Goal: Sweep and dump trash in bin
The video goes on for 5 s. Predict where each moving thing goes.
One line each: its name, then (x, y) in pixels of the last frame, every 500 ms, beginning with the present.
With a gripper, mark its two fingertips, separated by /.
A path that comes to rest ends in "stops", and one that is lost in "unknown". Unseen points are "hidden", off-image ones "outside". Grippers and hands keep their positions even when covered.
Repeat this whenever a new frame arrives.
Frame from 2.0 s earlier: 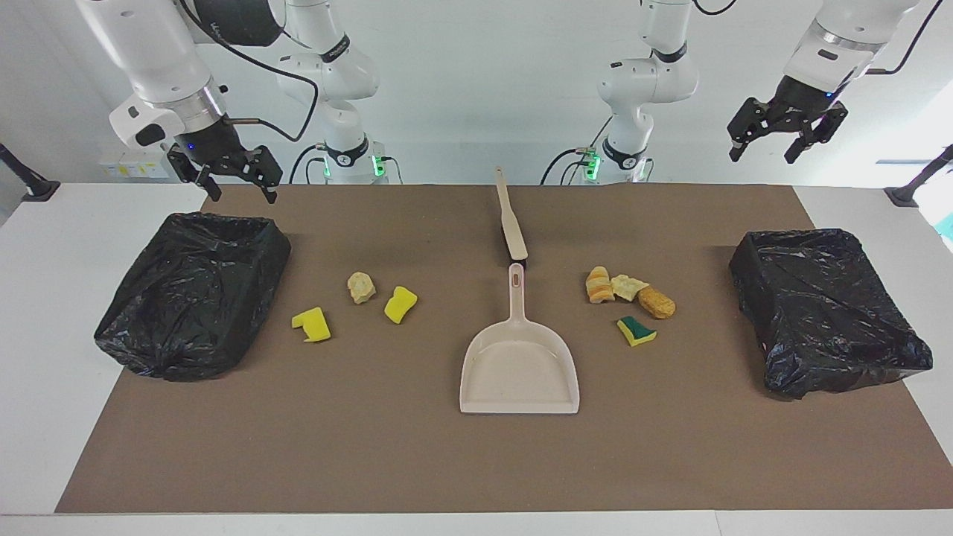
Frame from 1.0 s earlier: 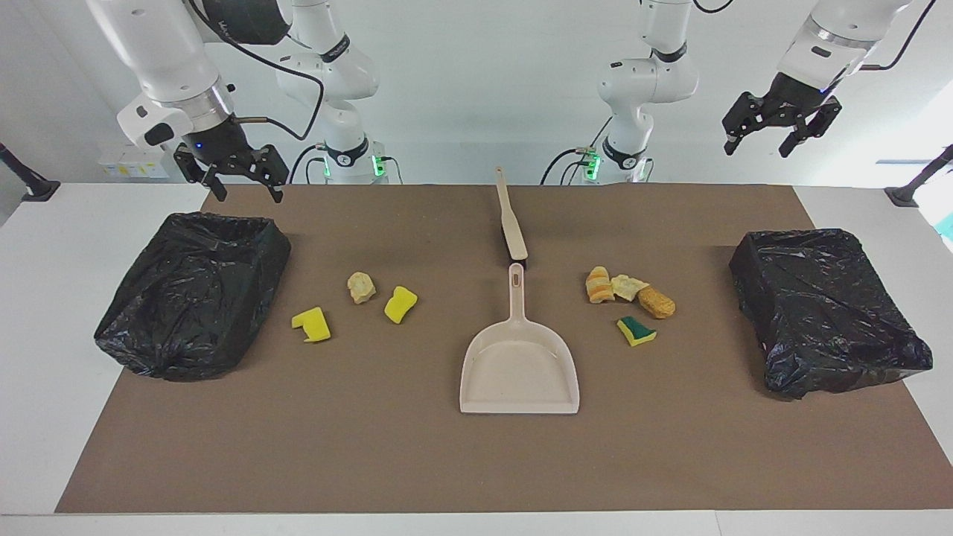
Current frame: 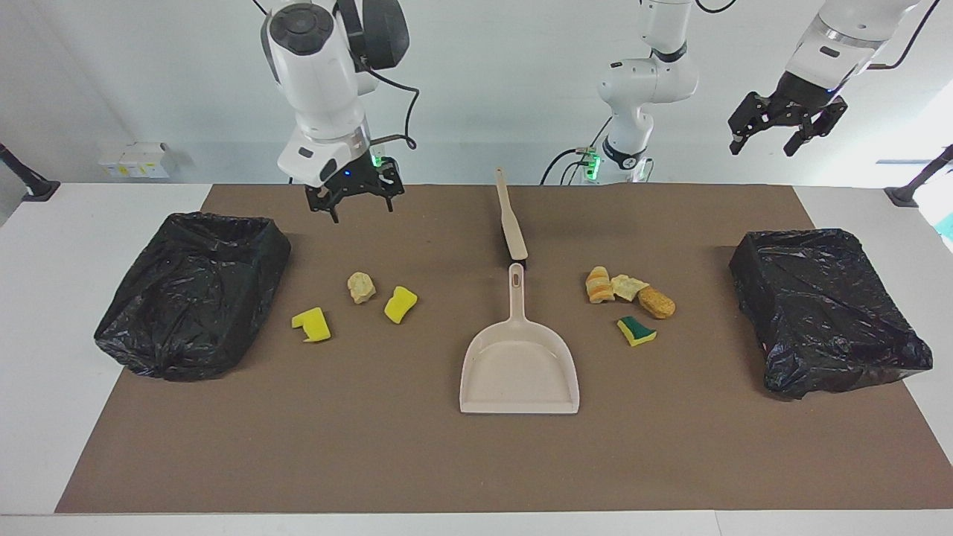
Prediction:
robot's left gripper: (737, 151)/(788, 152) (737, 151)/(788, 152) (737, 151)/(788, 152) (737, 151)/(788, 152) (737, 151)/(788, 152) (737, 151)/(788, 152) (737, 151)/(788, 152) (737, 151)/(788, 152) (737, 151)/(788, 152) (733, 149)/(784, 150) (665, 143)/(714, 144)
robot's right gripper: (337, 219)/(387, 209) (399, 241)/(446, 233) (408, 254)/(455, 245) (383, 265)/(429, 258) (421, 254)/(466, 249) (480, 277)/(523, 274) (502, 294)/(537, 291) (507, 297)/(532, 295) (509, 300)/(523, 299) (501, 301)/(515, 299) (434, 294)/(448, 287)

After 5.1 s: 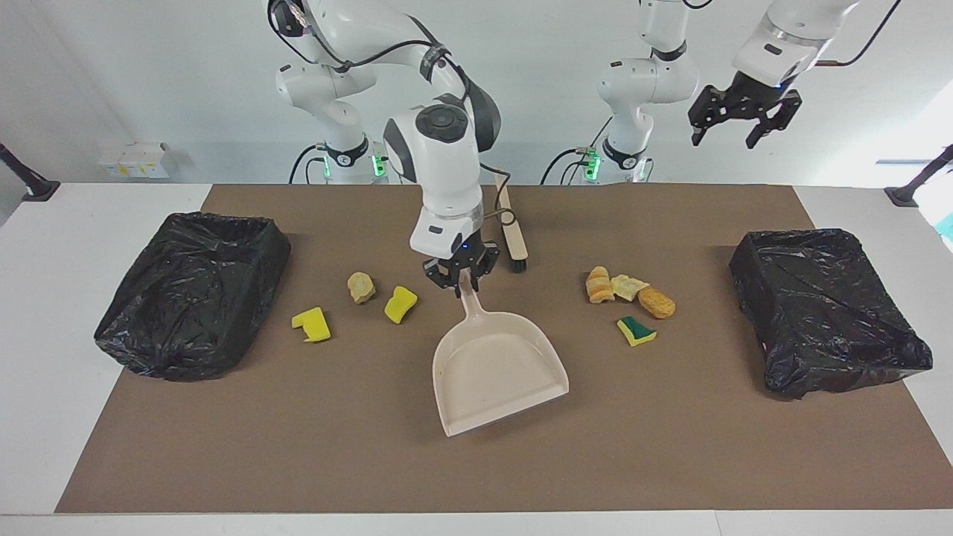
beige dustpan: (496, 363) (454, 347) (436, 329) (430, 318) (427, 311) (434, 309) (458, 308) (483, 304) (488, 301) stops
beige hand brush: (511, 225) (511, 225) (511, 225) (511, 225) (510, 225) (524, 226) (580, 236) (659, 255) (702, 274) (676, 275) (624, 270)
striped croissant: (599, 284) (599, 284) (599, 284) (599, 284) (599, 284) (599, 284) (599, 284) (599, 284) (599, 284) (596, 284) (570, 280)
pale pastry piece: (628, 287) (628, 287) (628, 287) (628, 287) (628, 287) (628, 287) (628, 287) (628, 287) (628, 287) (625, 287) (597, 283)
golden bread roll: (655, 302) (655, 302) (655, 302) (655, 302) (655, 302) (655, 302) (655, 302) (655, 302) (655, 302) (649, 304) (615, 305)
robot's left gripper: (645, 146)/(693, 146) (541, 174)/(581, 171) (499, 194)/(534, 190) (487, 195)/(521, 193) (491, 192)/(508, 191) (504, 189)/(514, 189) (561, 177)/(572, 177) (650, 211)/(661, 210) (685, 231)/(696, 231) (648, 234)/(658, 233) (597, 236)/(607, 234)
robot's right gripper: (422, 293)/(435, 286) (376, 294)/(386, 283) (373, 289)/(379, 276) (369, 295)/(373, 282) (369, 292)/(372, 280) (374, 294)/(376, 281) (399, 298)/(400, 286) (431, 297)/(431, 286) stops

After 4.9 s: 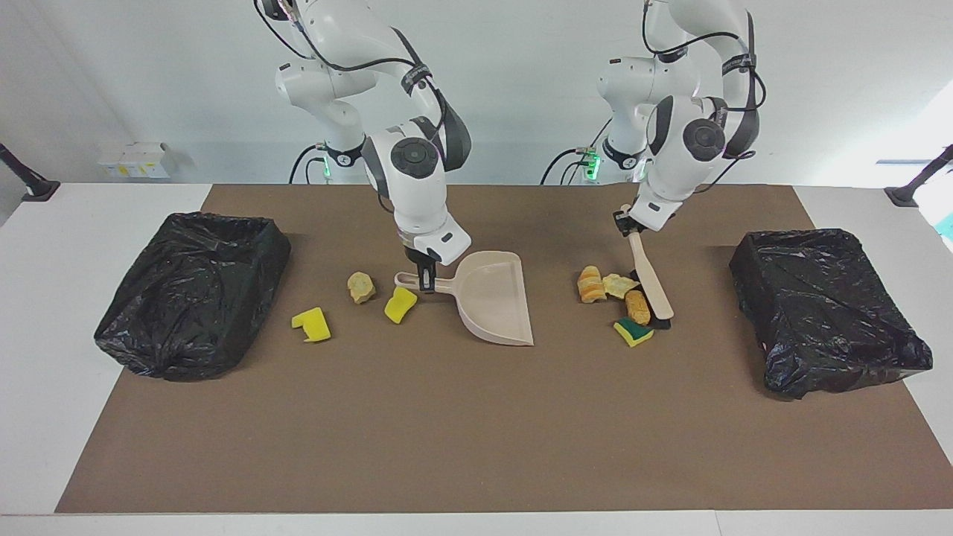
beige dustpan: (484, 295) (499, 291) (502, 292) (502, 292) (502, 292) (503, 292) (512, 294) (515, 295) (507, 302) (501, 307) (492, 305)
beige hand brush: (646, 274) (572, 262) (541, 251) (604, 265) (651, 296) (652, 315) (577, 286) (554, 264) (560, 240) (559, 224) (554, 251)
striped croissant: (591, 284) (519, 269) (495, 279) (491, 281) (491, 282) (491, 283) (499, 283) (502, 283) (497, 290) (492, 293) (481, 293)
pale pastry piece: (619, 286) (545, 278) (520, 276) (519, 274) (520, 274) (520, 274) (527, 275) (526, 272) (525, 279) (522, 283) (510, 283)
golden bread roll: (637, 307) (563, 303) (523, 303) (517, 304) (517, 304) (518, 305) (515, 306) (516, 307) (516, 313) (510, 317) (500, 317)
green and yellow sponge: (633, 332) (622, 335) (621, 335) (621, 335) (621, 335) (621, 335) (555, 303) (535, 285) (539, 267) (537, 249) (533, 279)
robot's left gripper: (611, 236)/(621, 235) (551, 225)/(561, 225) (525, 212)/(535, 213) (586, 218)/(597, 218) (655, 262)/(667, 263) (630, 271)/(641, 272) (564, 241)/(575, 242) (551, 223)/(561, 225) (556, 187)/(567, 187) (542, 182)/(553, 182) (527, 218)/(538, 217)
robot's right gripper: (431, 292)/(431, 280) (446, 287)/(446, 275) (448, 288)/(448, 277) (447, 289)/(447, 277) (447, 290)/(447, 279) (447, 291)/(447, 280) (457, 293)/(458, 283) (458, 294)/(458, 283) (444, 302)/(445, 291) (443, 303)/(444, 292) (433, 306)/(433, 294)

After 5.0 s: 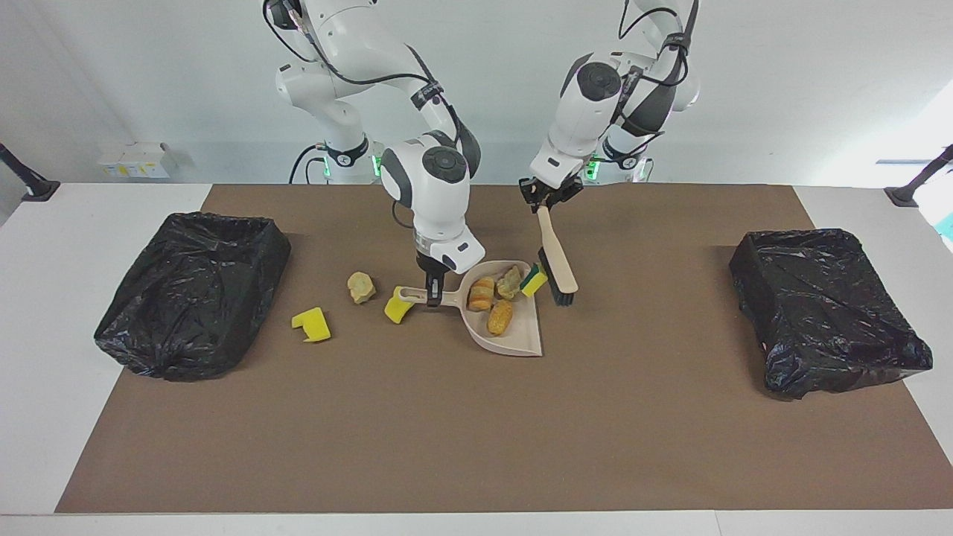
beige dustpan: (491, 305) (491, 305) (491, 305) (491, 305) (496, 308) (492, 309) (490, 310) (460, 304) (378, 298) (309, 304) (201, 276)
beige hand brush: (554, 252) (526, 242) (536, 224) (545, 211) (526, 236) (533, 236) (546, 227) (551, 215) (519, 219) (508, 230) (500, 232)
striped croissant: (481, 293) (481, 295) (481, 296) (481, 296) (484, 309) (481, 312) (481, 313) (452, 309) (371, 304) (301, 307) (190, 277)
pale pastry piece: (509, 283) (500, 283) (501, 282) (502, 281) (500, 290) (499, 290) (499, 289) (470, 283) (390, 277) (324, 282) (219, 254)
golden bread roll: (500, 317) (500, 317) (500, 317) (500, 317) (506, 325) (504, 329) (503, 329) (476, 325) (395, 321) (320, 327) (205, 300)
green and yellow sponge: (533, 280) (517, 278) (526, 277) (529, 277) (519, 289) (519, 290) (520, 291) (492, 285) (414, 279) (350, 285) (245, 262)
robot's left gripper: (527, 218)/(537, 217) (513, 204)/(523, 203) (520, 185)/(530, 184) (535, 168)/(545, 166) (513, 197)/(523, 197) (520, 196)/(530, 196) (536, 179)/(547, 179) (541, 167)/(552, 166) (506, 179)/(517, 179) (493, 196)/(503, 195) (487, 197)/(497, 197)
robot's right gripper: (433, 306)/(433, 294) (432, 306)/(432, 295) (432, 306)/(432, 295) (432, 306)/(432, 295) (437, 304)/(438, 293) (431, 305)/(433, 294) (432, 305)/(434, 293) (403, 304)/(404, 291) (318, 304)/(319, 290) (205, 301)/(211, 287) (101, 262)/(109, 249)

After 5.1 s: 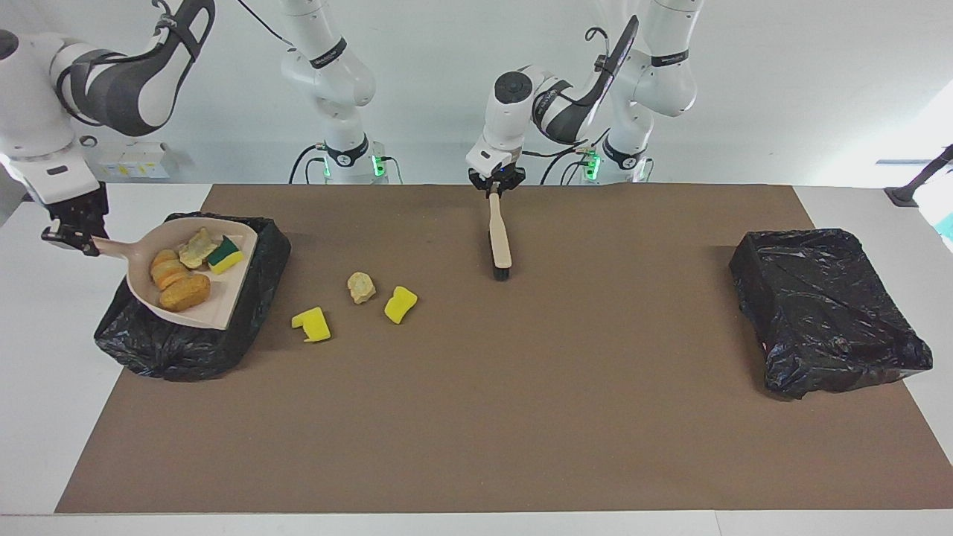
beige dustpan: (180, 270) (153, 246) (136, 237) (144, 234) (218, 249) (308, 267) (386, 295) (437, 314) (468, 328) (504, 348) (506, 359)
striped croissant: (168, 270) (165, 252) (193, 261) (205, 265) stops
pale pastry piece: (198, 247) (195, 236) (214, 240) stops
golden bread roll: (183, 293) (180, 280) (201, 301) (207, 314) stops
robot's left gripper: (488, 197)/(497, 197) (488, 199)/(502, 199) (501, 220)/(537, 218) (563, 219)/(603, 220) (634, 228)/(675, 231) (690, 197)/(734, 201) (719, 165)/(768, 167) stops
robot's right gripper: (89, 251)/(98, 238) (64, 211)/(73, 199) (61, 190)/(71, 179) (52, 174)/(64, 164) (138, 207)/(149, 197) (251, 221)/(264, 212) (345, 237)/(359, 232) (427, 255)/(442, 254) (488, 277)/(503, 277) (493, 298)/(512, 298) (487, 288)/(529, 286)

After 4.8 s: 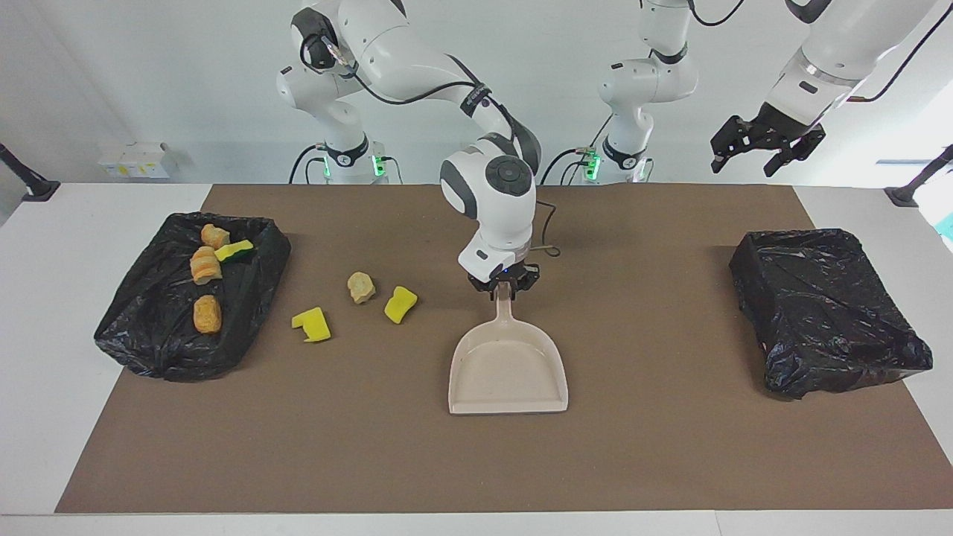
beige hand brush: (499, 234) (499, 234) (499, 234) (499, 234) (497, 234) (488, 233) (460, 231) (407, 252) (315, 279) (286, 288) (286, 294)
robot's left gripper: (718, 170)/(767, 172) (718, 170)/(767, 172) (718, 170)/(767, 172) (718, 170)/(767, 172) (718, 170)/(767, 172) (718, 170)/(767, 172) (711, 172)/(762, 175) (620, 219)/(670, 223) (515, 265)/(559, 267) (488, 290)/(529, 291) (487, 292)/(523, 294)
robot's right gripper: (488, 295)/(524, 294) (486, 266)/(528, 264) (497, 211)/(536, 213) (484, 203)/(520, 205) (485, 203)/(510, 205) (492, 207)/(502, 208) (468, 193)/(479, 195) (416, 213)/(427, 215) (327, 240)/(338, 244) (281, 250)/(293, 251) (295, 256)/(306, 256)

